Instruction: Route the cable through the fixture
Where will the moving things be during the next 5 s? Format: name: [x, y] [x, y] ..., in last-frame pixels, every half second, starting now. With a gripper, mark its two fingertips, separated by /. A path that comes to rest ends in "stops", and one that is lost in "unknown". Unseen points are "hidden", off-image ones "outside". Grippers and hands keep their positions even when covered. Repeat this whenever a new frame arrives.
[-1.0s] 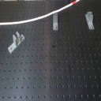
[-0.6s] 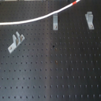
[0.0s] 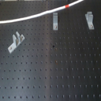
white cable with red tape: [42, 14] [49, 20] [54, 20] [53, 20] [52, 20] [52, 20] [52, 19] [52, 20] [53, 17] [53, 20] [53, 20]
robot gripper: outside outside [94, 6]/[94, 4] [89, 10]/[89, 8] [84, 12]/[84, 10] [81, 13]/[81, 12] [82, 12]/[82, 10] [82, 11]/[82, 9] [85, 10]/[85, 8] [85, 11]/[85, 9] [84, 12]/[84, 10]

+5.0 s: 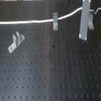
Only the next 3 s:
robot gripper: [84, 12]/[84, 10] [86, 15]/[86, 14] [84, 17]/[84, 15] [82, 17]/[82, 16] [77, 17]/[77, 16] [76, 17]/[76, 15] [77, 15]/[77, 13]

